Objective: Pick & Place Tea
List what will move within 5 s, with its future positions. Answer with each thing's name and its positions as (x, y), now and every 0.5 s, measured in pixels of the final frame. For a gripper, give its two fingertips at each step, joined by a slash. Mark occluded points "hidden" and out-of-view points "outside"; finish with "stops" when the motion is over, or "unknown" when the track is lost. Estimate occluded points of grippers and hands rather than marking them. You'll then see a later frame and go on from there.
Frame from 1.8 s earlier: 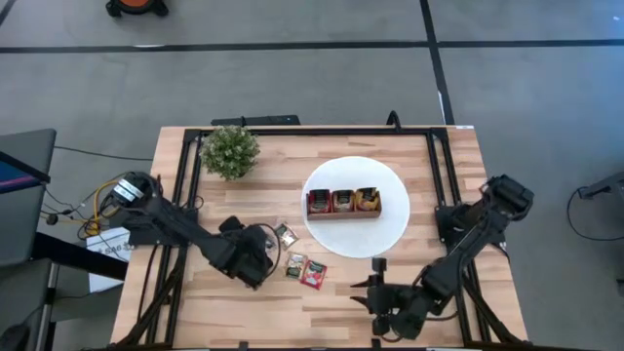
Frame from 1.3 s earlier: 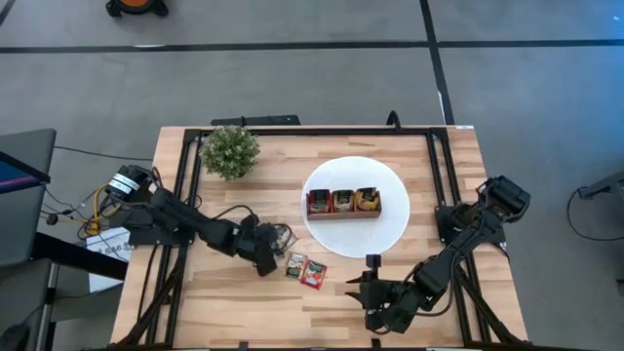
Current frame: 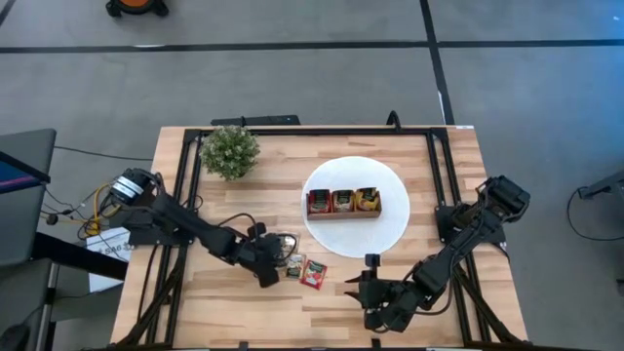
beige and green tea packet: (280, 246) (291, 255) (299, 260) (307, 264) (308, 264) (312, 258) (332, 224) (342, 203) stops
robot's left gripper: (280, 251)/(282, 259) (280, 259)/(281, 263) (291, 263)/(291, 263) (305, 261)/(305, 261) (305, 261)/(305, 261) (299, 257)/(301, 265) (289, 249)/(294, 260) stops
robot's right gripper: (345, 291)/(345, 282) (345, 291)/(345, 282) (337, 288)/(338, 279) (310, 282)/(313, 270) (307, 267)/(308, 264) (317, 261)/(317, 261) (348, 216)/(348, 216) (350, 206)/(350, 206) (355, 204)/(355, 204) stops

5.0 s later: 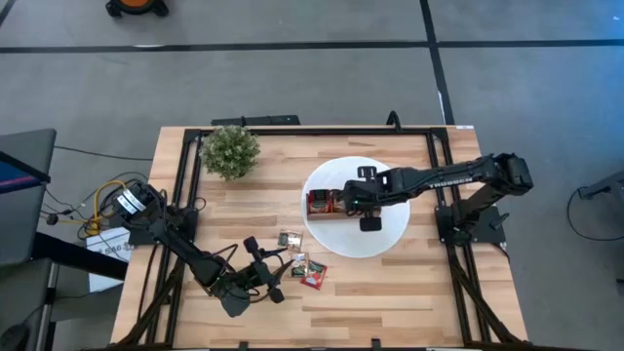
beige and green tea packet: (299, 264) (299, 264) (299, 264) (299, 264) (299, 264) (300, 263) (303, 263) (307, 272) (316, 269) (320, 267) (322, 271)
red tea packet: (313, 274) (313, 274) (313, 274) (313, 274) (313, 274) (320, 271) (328, 266) (333, 261) (339, 253) stops
robot's left gripper: (288, 249)/(293, 260) (288, 249)/(293, 260) (288, 250)/(293, 261) (289, 259)/(293, 269) (286, 266)/(288, 275) (296, 262)/(298, 268) (298, 255)/(300, 260) (300, 273)/(301, 278) (306, 269)/(307, 274) stops
robot's right gripper: (357, 200)/(357, 200) (357, 201)/(357, 198) (349, 207)/(350, 199) (332, 293)/(332, 288) (317, 285)/(318, 279) (312, 279)/(313, 275) (330, 267)/(330, 266) (317, 287)/(318, 281) (329, 274)/(331, 268) (326, 273)/(332, 260) (327, 272)/(328, 269)

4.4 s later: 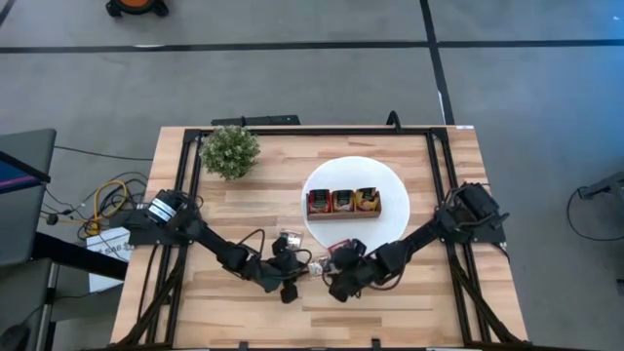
beige and green tea packet: (320, 266) (321, 270) (323, 275) (325, 279) (332, 269) (339, 259) (346, 249) (345, 223) (343, 202) stops
robot's left gripper: (307, 266)/(308, 271) (308, 266)/(310, 272) (303, 266)/(304, 272) (305, 271)/(306, 277) (314, 280)/(315, 284) (313, 280)/(313, 282) (302, 269)/(303, 272) (302, 269)/(302, 272) (302, 269)/(303, 272) (287, 252)/(288, 254) (295, 253)/(299, 261)
robot's right gripper: (328, 274)/(334, 262) (325, 272)/(327, 267) (331, 270)/(331, 269) (338, 279)/(339, 276) (333, 287)/(338, 276) (336, 279)/(337, 278) (346, 223)/(346, 223) (350, 201)/(350, 201) (348, 204)/(347, 198) (348, 241)/(350, 234) (354, 278)/(358, 269)

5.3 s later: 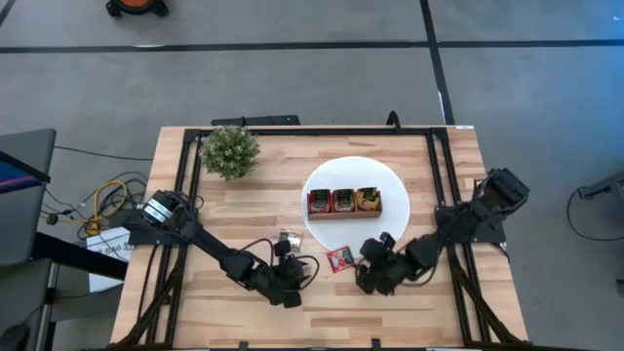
red tea packet: (340, 258) (332, 262) (333, 265) (336, 269) (339, 273) (339, 274) (337, 272) (325, 278) (323, 279) (322, 282) (321, 286)
robot's left gripper: (309, 265)/(311, 275) (315, 267)/(316, 274) (317, 265)/(318, 270) (319, 272)/(320, 275) (322, 273)/(322, 277) (330, 273)/(330, 277) (330, 276)/(331, 279) (320, 269)/(321, 276) (310, 266)/(313, 276) (316, 268)/(318, 275) (317, 272)/(317, 272)
robot's right gripper: (354, 265)/(360, 254) (343, 266)/(346, 259) (335, 274)/(336, 272) (340, 283)/(343, 274) (352, 286)/(355, 280) (344, 283)/(350, 275) (348, 273)/(349, 273) (348, 273)/(348, 272) (333, 277)/(337, 265) (339, 287)/(343, 272) (339, 288)/(342, 274)

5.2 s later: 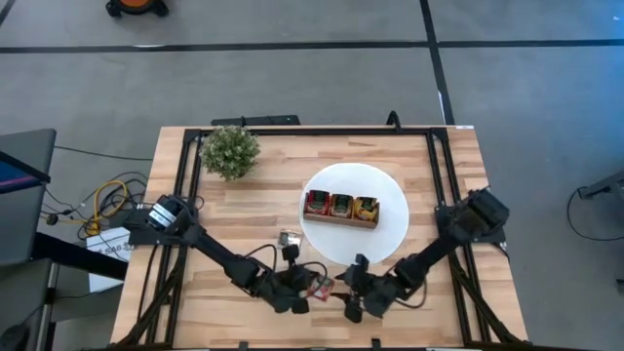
red tea packet: (321, 288) (323, 290) hidden hidden (317, 212) (315, 203) (317, 203) stops
robot's left gripper: (318, 273)/(318, 273) (319, 280)/(319, 280) (316, 277)/(316, 278) (303, 258)/(307, 271) (283, 249)/(288, 260) (282, 249)/(288, 260) (283, 250)/(288, 261) (283, 250)/(288, 261) (274, 246)/(280, 256) (266, 233)/(273, 239) (281, 226)/(281, 226)
robot's right gripper: (332, 293)/(335, 278) (324, 293)/(327, 280) (323, 288)/(323, 288) (330, 262)/(330, 262) (322, 209)/(322, 209) (323, 211)/(323, 211) (324, 213)/(324, 206) (316, 208)/(320, 196) (334, 288)/(335, 280) (350, 303)/(351, 295) (340, 288)/(342, 281)

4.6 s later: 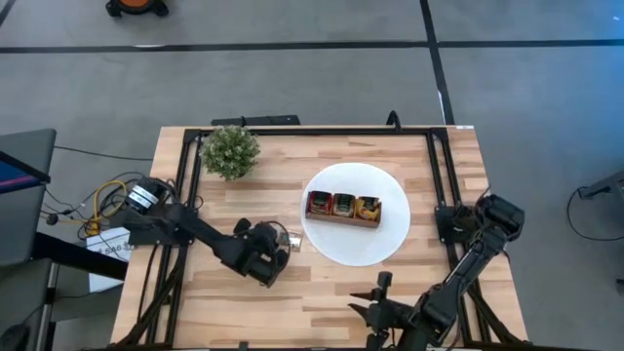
beige and green tea packet: (290, 241) (293, 248) (303, 270) (309, 284) hidden hidden hidden (345, 208) stops
robot's left gripper: (271, 232)/(276, 236) (287, 232)/(287, 232) (316, 273)/(316, 273) (299, 298)/(299, 298) (294, 292)/(294, 292) (286, 276)/(286, 276) stops
robot's right gripper: (349, 302)/(350, 294) (340, 290)/(342, 282) (332, 291)/(333, 283) (308, 285)/(309, 268) (312, 286)/(311, 279) (320, 254)/(320, 254) (349, 203)/(349, 203) (342, 204)/(342, 204) (340, 206)/(340, 206) (335, 218)/(338, 212) (340, 208)/(341, 205)

